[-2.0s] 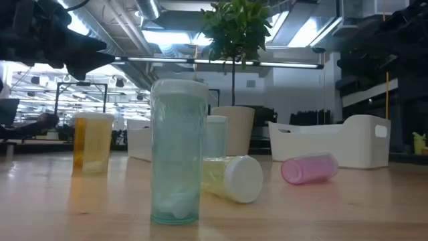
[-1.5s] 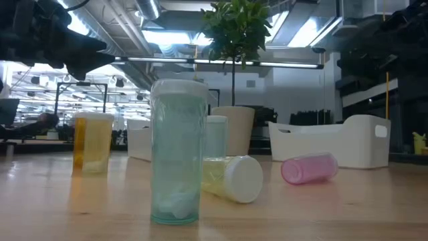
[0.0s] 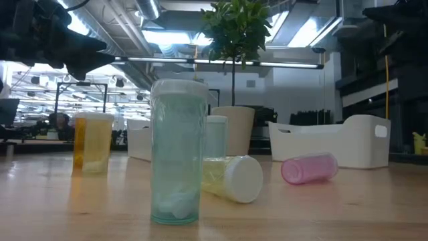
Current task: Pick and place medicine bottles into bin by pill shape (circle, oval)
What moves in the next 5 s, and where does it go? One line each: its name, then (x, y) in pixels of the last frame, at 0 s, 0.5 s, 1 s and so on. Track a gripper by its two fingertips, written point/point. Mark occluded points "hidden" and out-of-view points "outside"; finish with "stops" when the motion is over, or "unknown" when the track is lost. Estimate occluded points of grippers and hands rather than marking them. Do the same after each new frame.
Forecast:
robot's right gripper: (365, 7)/(338, 36) outside/(345, 18) outside outside/(367, 1) outside outside/(321, 9) (351, 6)/(327, 42) (345, 32)/(326, 56) outside outside outside

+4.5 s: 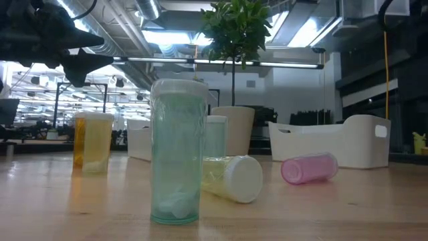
orange pill bottle: hidden hidden hidden hidden hidden hidden hidden hidden hidden (367, 82) (309, 94)
robot's right gripper: outside outside outside outside outside outside outside outside outside (361, 48)/(354, 61) (308, 84)/(311, 84)

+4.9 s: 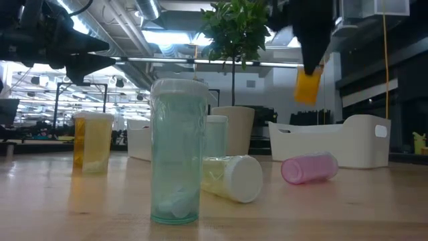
orange pill bottle: (308, 84) (314, 133) (304, 136) (305, 139) (305, 143) stops
orange pill bottle: (88, 140) (88, 140) (88, 140) (88, 140) (88, 140) (88, 140) (88, 140) (88, 140) (105, 140) (126, 142) (148, 149)
robot's left gripper: (115, 61)/(110, 48) (115, 61)/(110, 48) (115, 61)/(110, 48) (115, 61)/(110, 48) (115, 61)/(110, 48) (110, 58)/(99, 41) (95, 92)/(87, 79) (79, 131)/(63, 125) (94, 145)/(80, 143) (128, 136)/(118, 136) (141, 140)/(132, 142)
robot's right gripper: (308, 73)/(311, 73) (310, 121)/(316, 120) (300, 124)/(307, 122) (297, 122)/(305, 120) (299, 76)/(307, 82) outside/(424, 31) outside outside outside stops

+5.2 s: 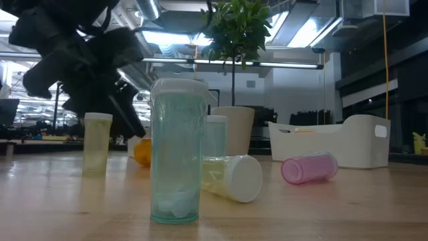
orange pill bottle: (152, 152) (152, 152) (157, 149) (172, 124) (215, 66) (257, 7) (251, 2) (249, 1) (247, 0) (252, 2) (274, 13)
robot's left gripper: (144, 135)/(134, 137) (163, 137)/(151, 142) (163, 150)/(151, 155) (173, 127)/(165, 128) (225, 61)/(222, 56) (244, 16)/(241, 5) (243, 8)/outside (242, 4)/outside (242, 4)/outside (242, 3)/outside (236, 22)/(232, 8)
robot's right gripper: outside outside outside outside outside (331, 16)/(325, 20) (287, 31)/(285, 33) outside outside outside outside

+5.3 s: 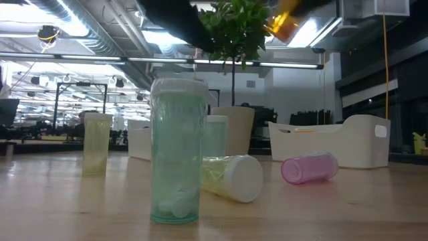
orange pill bottle: (287, 19) (345, 65) (332, 108) (329, 136) (327, 136) (326, 136) (325, 136) (325, 136) (328, 137) (324, 136) (318, 135)
robot's right gripper: (292, 12)/(290, 13) (343, 63)/(350, 61) (328, 107)/(339, 105) (324, 136)/(335, 134) (320, 136)/(333, 135) (320, 136)/(333, 135) (318, 135)/(331, 134) (317, 135)/(330, 134) (330, 137)/(342, 140) (320, 136)/(332, 138) (310, 134)/(323, 137)

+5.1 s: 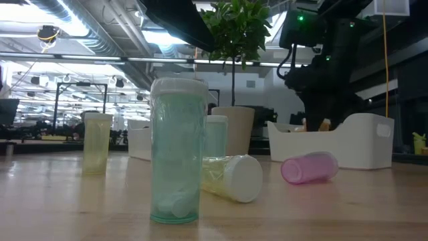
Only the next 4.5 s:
orange pill bottle: (316, 135) (315, 139) (314, 143) stops
robot's left gripper: (214, 50)/(213, 45) (214, 50)/(213, 45) (214, 50)/(213, 45) (214, 50)/(213, 44) (214, 50)/(213, 45) (214, 50)/(213, 44) (214, 50)/(213, 44) (214, 50)/(213, 43) (205, 43)/(205, 22) (39, 32)/outside
robot's right gripper: (309, 134)/(322, 136) (306, 133)/(326, 136) (302, 103)/(325, 108) (289, 45)/(304, 56) outside/(349, 26) outside/(349, 18) outside/(380, 11) outside outside outside

